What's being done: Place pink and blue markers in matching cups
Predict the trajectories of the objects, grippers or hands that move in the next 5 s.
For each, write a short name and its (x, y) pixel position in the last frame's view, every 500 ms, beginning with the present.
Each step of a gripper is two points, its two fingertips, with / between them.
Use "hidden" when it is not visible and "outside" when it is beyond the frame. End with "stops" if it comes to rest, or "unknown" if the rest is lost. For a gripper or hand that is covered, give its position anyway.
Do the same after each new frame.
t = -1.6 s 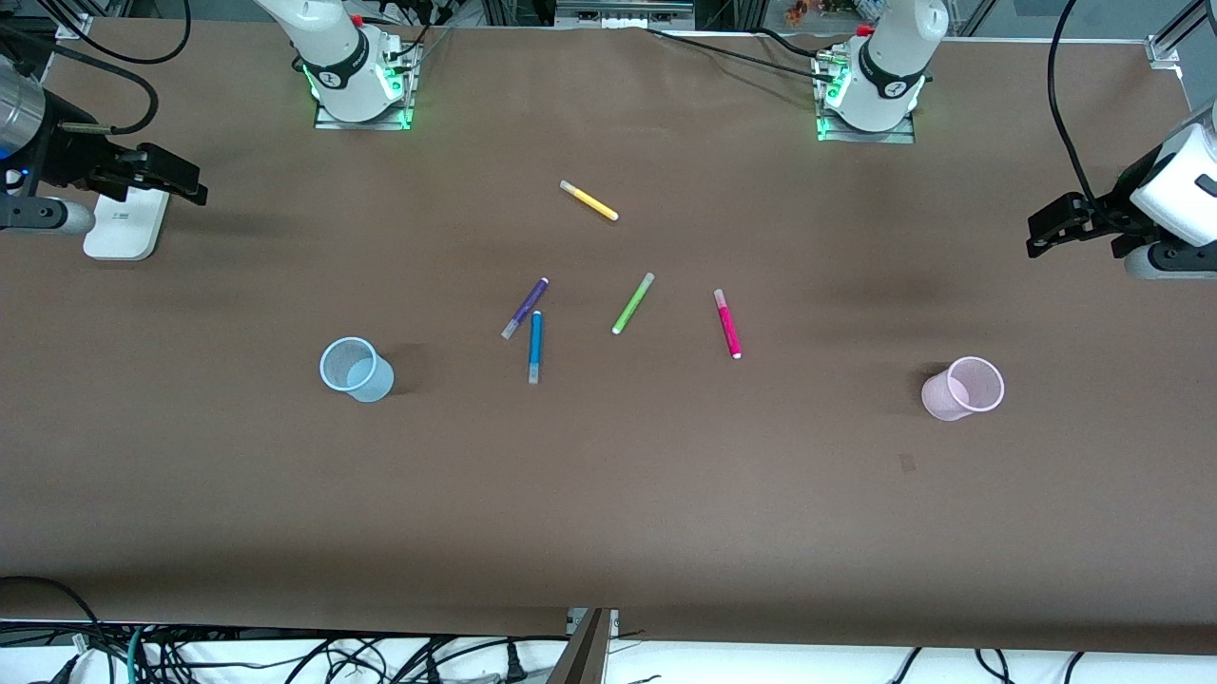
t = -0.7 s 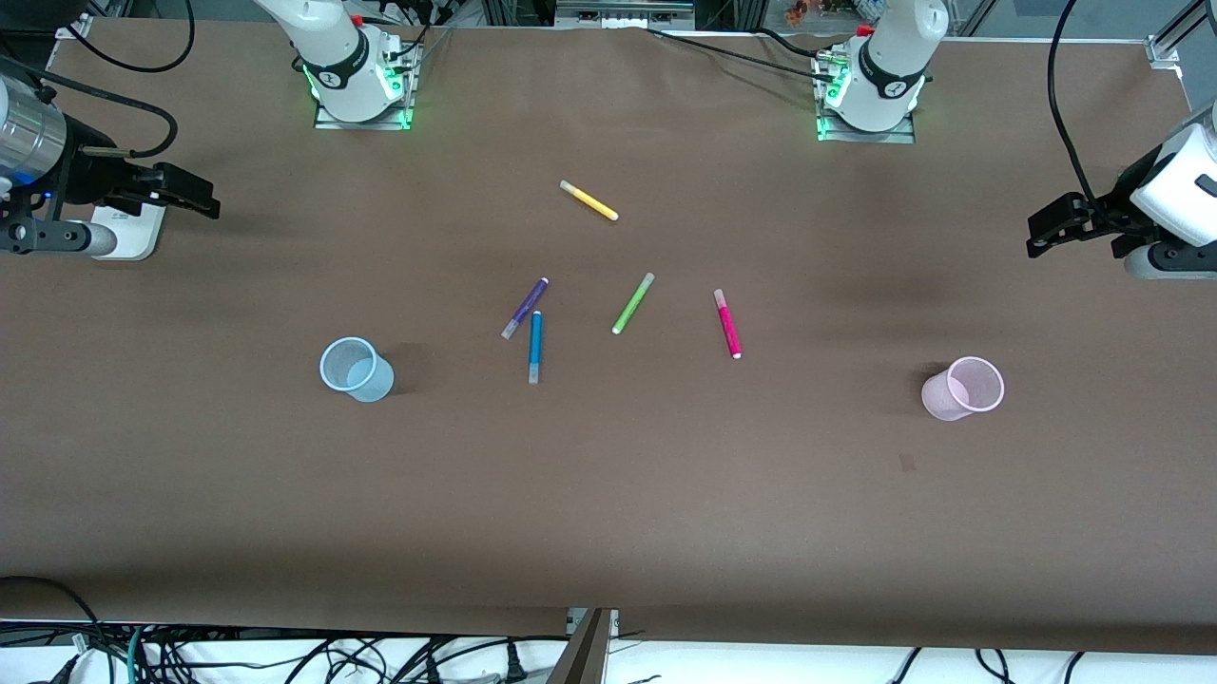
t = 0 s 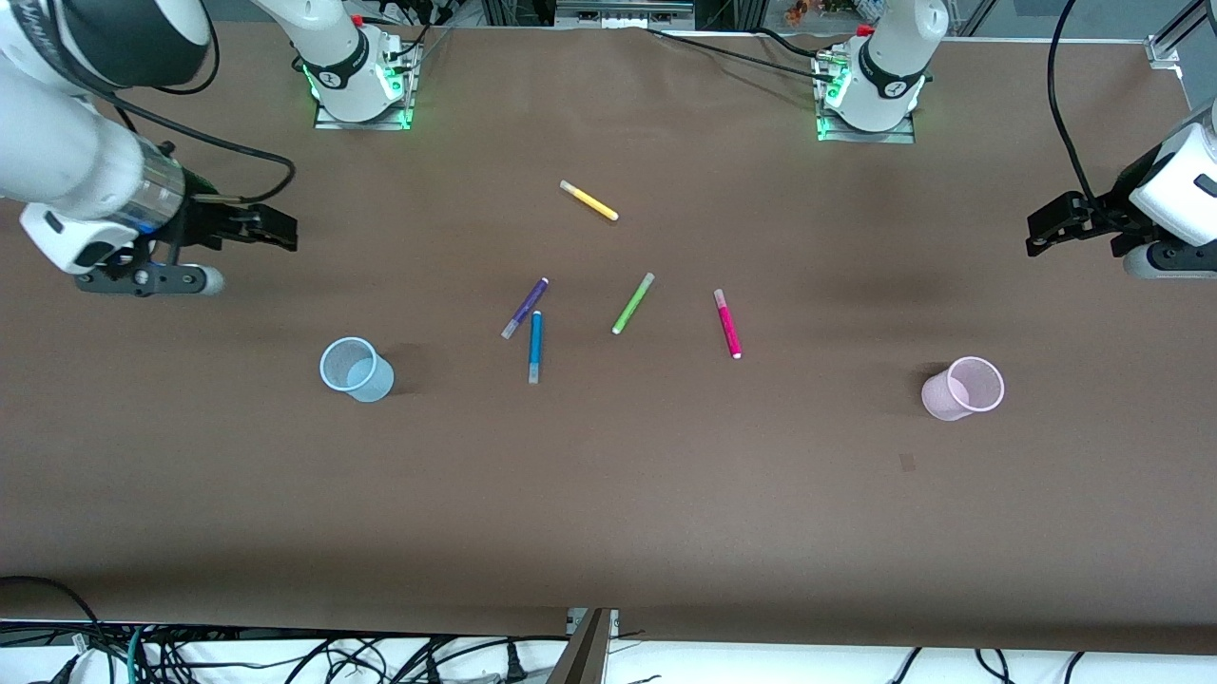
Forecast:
blue marker: (534, 348) (534, 348) (534, 348) (534, 348) (534, 348) (534, 348) (534, 348) (534, 348) (534, 348) (534, 348) (508, 348)
robot's left gripper: (1030, 250)/(1108, 249) (1002, 235)/(1078, 237) (949, 243)/(1019, 250) (873, 282)/(936, 286) (778, 307)/(835, 305) (731, 310)/(784, 307) (708, 302)/(758, 299) (695, 298)/(742, 296) (698, 298)/(739, 296) (712, 298)/(721, 298) (729, 294)/(738, 294)
robot's right gripper: (223, 244)/(292, 245) (300, 289)/(364, 295) (399, 326)/(456, 332) (469, 337)/(521, 341) (496, 350)/(545, 351) (515, 356)/(562, 354) (529, 358)/(552, 357) (535, 360)/(539, 360) (527, 366)/(532, 365) (516, 365)/(544, 365) (523, 365)/(532, 365)

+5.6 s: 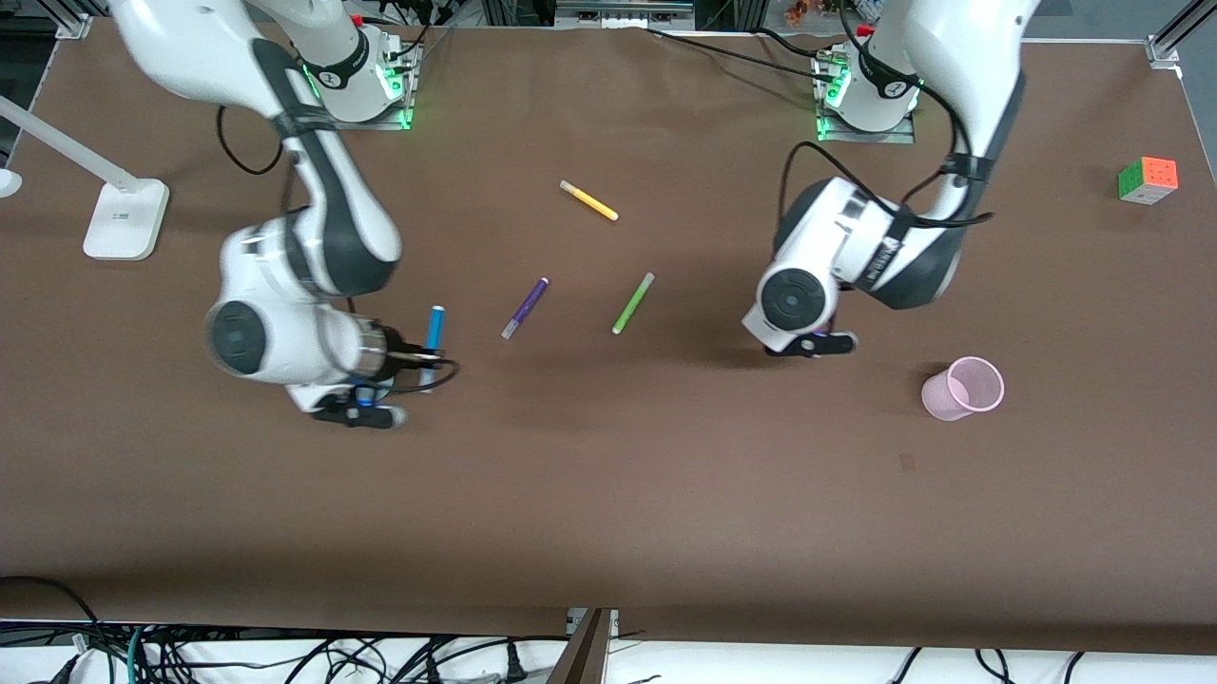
blue marker: (432, 348) (374, 335) (359, 340) (357, 355) stops
pink marker: hidden (912, 355) (960, 378) (972, 386) (970, 384) hidden hidden (970, 384) stops
robot's left gripper: (804, 281)/(814, 280) (940, 287)/(951, 290) (1035, 313)/(1045, 320) (1045, 328)/(1054, 336) (1027, 333)/(1041, 346) (1005, 324)/(1054, 362) (959, 318)/(1026, 332) (935, 304)/(1006, 309) (1013, 284)/(1093, 293) (1011, 237)/(1089, 243) (1013, 237)/(1090, 243)
robot's right gripper: (424, 360)/(434, 361) (365, 347)/(373, 350) (351, 348)/(357, 352) (348, 349)/(357, 355) (308, 343)/(339, 363) (189, 246)/(241, 257) (115, 184)/(188, 195) (133, 204)/(204, 214) (125, 221)/(196, 231) (106, 233)/(180, 241) (115, 224)/(189, 232)

